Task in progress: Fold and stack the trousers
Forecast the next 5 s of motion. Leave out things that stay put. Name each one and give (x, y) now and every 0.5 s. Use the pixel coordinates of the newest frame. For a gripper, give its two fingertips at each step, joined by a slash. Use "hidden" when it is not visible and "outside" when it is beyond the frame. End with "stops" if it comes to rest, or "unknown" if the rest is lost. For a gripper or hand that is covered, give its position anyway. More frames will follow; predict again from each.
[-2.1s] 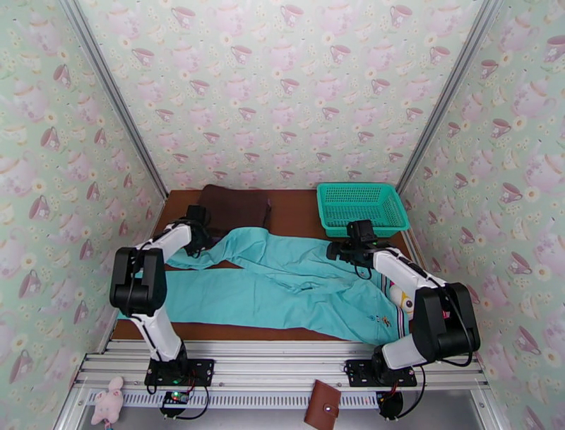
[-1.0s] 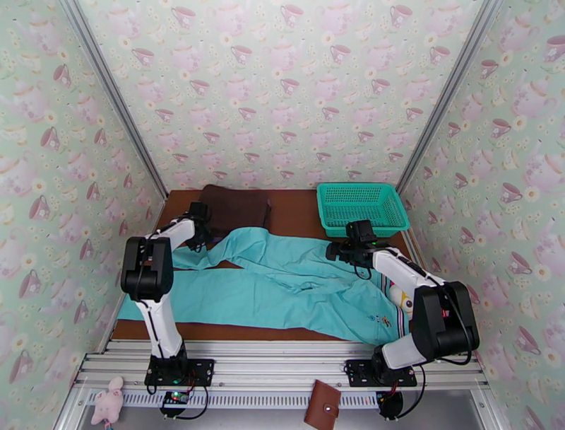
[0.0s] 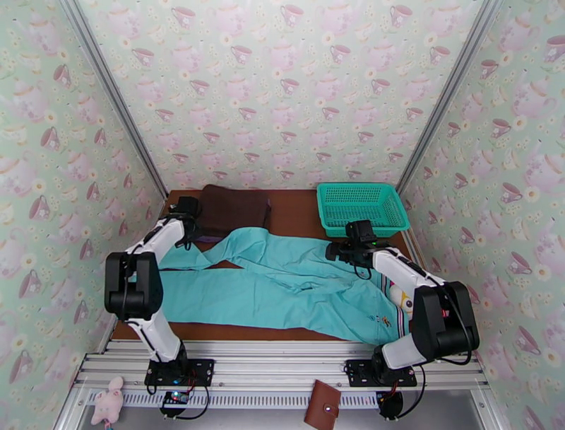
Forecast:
left gripper: (191, 241)/(193, 242) (160, 224)/(162, 225) (168, 212)/(174, 213) (182, 207)/(195, 209) (169, 212)/(182, 214) (162, 219)/(174, 220) (167, 227)/(180, 224) (173, 226)/(186, 221) (164, 219)/(176, 217) (166, 229)/(174, 227) (166, 228)/(169, 228)
right gripper: (329, 248)/(328, 258) (331, 247)/(330, 258) (337, 242)/(336, 253) (343, 238)/(341, 249) (344, 242)/(343, 252) (344, 241)/(344, 251) (345, 231)/(344, 242) (345, 231)/(344, 241) (343, 234)/(342, 244) stops

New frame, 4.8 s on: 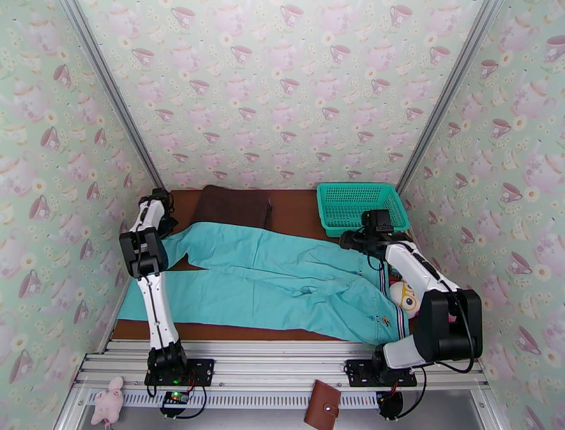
left gripper: (168, 231)/(170, 231) (160, 217)/(163, 218) (144, 186)/(147, 188) (145, 195)/(147, 196) (144, 195)/(147, 196) (145, 195)/(148, 196) (146, 195)/(149, 196) (143, 196)/(146, 197) (139, 199)/(142, 200) (135, 201)/(137, 202) (129, 205)/(132, 206)
right gripper: (343, 236)/(342, 247) (344, 237)/(343, 248) (353, 242)/(350, 252) (353, 241)/(350, 252) (354, 244)/(352, 254) (354, 250)/(352, 257) (352, 256)/(351, 260) (355, 253)/(353, 257) (358, 248)/(356, 251) (351, 249)/(349, 253) (329, 262)/(329, 266)

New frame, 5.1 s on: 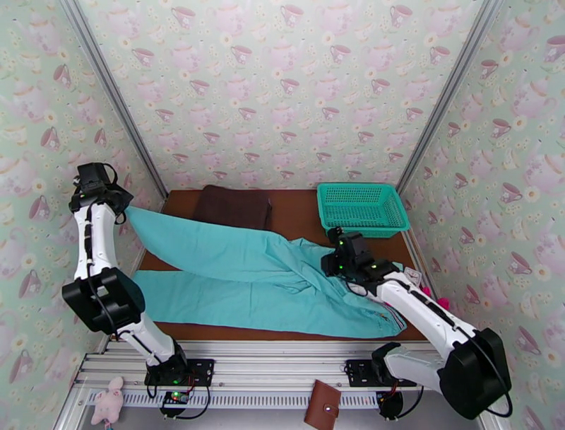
right gripper: (325, 265)/(325, 269) (336, 262)/(336, 267) (344, 258)/(343, 266) (345, 257)/(344, 264) (350, 258)/(349, 262) (365, 238)/(364, 242) (373, 213)/(372, 225) (370, 226)/(369, 236) (369, 236)/(368, 245) (364, 234)/(365, 242) (370, 233)/(371, 241)

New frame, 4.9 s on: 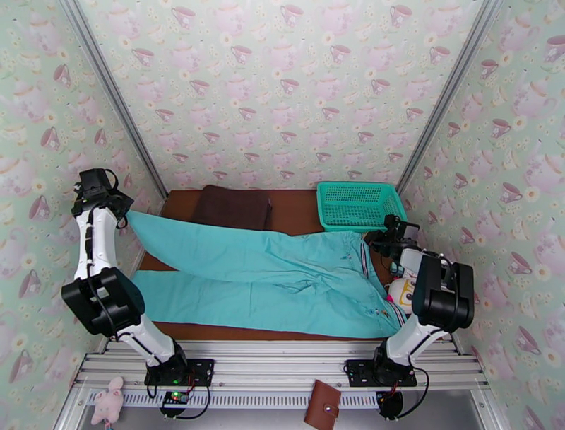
turquoise trousers: (266, 278) (272, 267) (276, 256) (275, 254) (270, 265) (269, 268) (270, 269) (268, 276) (264, 284) (267, 288) (267, 288)
pink and white plush toy: (416, 301) (419, 297) (421, 292) (422, 290) stops
left gripper: (128, 210)/(131, 211) (117, 212)/(119, 213) (117, 217)/(119, 218) (113, 230)/(115, 232) (110, 251)/(112, 253) (109, 252)/(111, 254) (114, 249)/(116, 251) (115, 267)/(117, 269) (116, 296)/(118, 299) (116, 272)/(126, 279) (207, 268)/(210, 277)
right gripper: (366, 236)/(368, 245) (384, 219)/(385, 224) (387, 205)/(387, 208) (384, 203)/(385, 206) (388, 225)/(388, 228) (391, 230)/(390, 234) (390, 234)/(389, 238) (390, 252)/(389, 256) (394, 270)/(393, 274) (395, 251)/(391, 264) (365, 255)/(362, 266)

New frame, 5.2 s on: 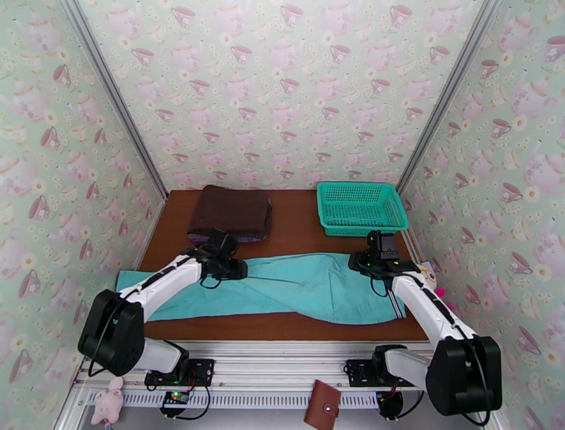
turquoise trousers: (267, 288) (267, 288) (267, 288) (268, 288) (268, 288) (269, 287) (269, 287) (261, 286) (251, 285) (245, 285) (245, 285)
left gripper: (244, 266)/(244, 277) (262, 260)/(260, 270) (278, 260)/(274, 271) (276, 263)/(274, 266) (276, 256)/(275, 258) (269, 254)/(266, 263) (267, 274)/(265, 284) (264, 272)/(262, 283) (259, 264)/(258, 276) (259, 260)/(258, 272) (265, 261)/(264, 273)
right gripper: (352, 257)/(350, 267) (320, 253)/(320, 264) (311, 252)/(311, 263) (313, 252)/(313, 263) (315, 253)/(315, 264) (312, 256)/(313, 267) (325, 257)/(325, 268) (336, 266)/(335, 277) (346, 278)/(343, 288) (352, 289)/(349, 298) (351, 300)/(350, 305)

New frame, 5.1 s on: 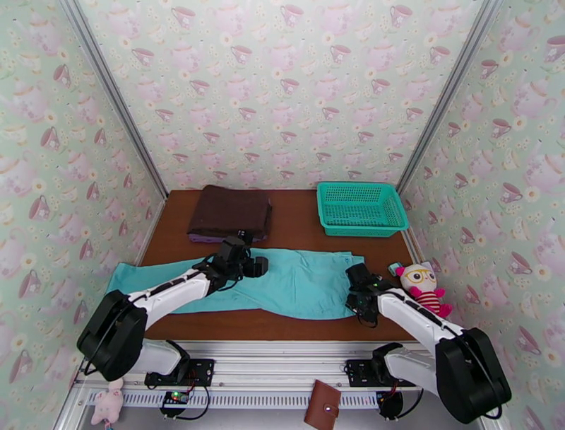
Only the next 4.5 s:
turquoise trousers: (245, 285) (242, 280) (246, 277) (251, 274) (252, 276) (254, 281) stops
left gripper: (267, 261)/(265, 273) (276, 272)/(271, 285) (304, 283)/(298, 293) (331, 294)/(324, 302) (327, 299)/(326, 302) (332, 301)/(331, 305) (340, 285)/(342, 290) (347, 273)/(351, 279) (344, 284)/(347, 290) (326, 313)/(321, 322)
right gripper: (351, 303)/(350, 306) (346, 265)/(344, 268) (344, 242)/(343, 245) (343, 219)/(341, 222) (341, 222)/(339, 224) (344, 230)/(342, 233) (345, 234)/(344, 237) (347, 238)/(345, 241) (350, 246)/(348, 249) (359, 266)/(358, 270)

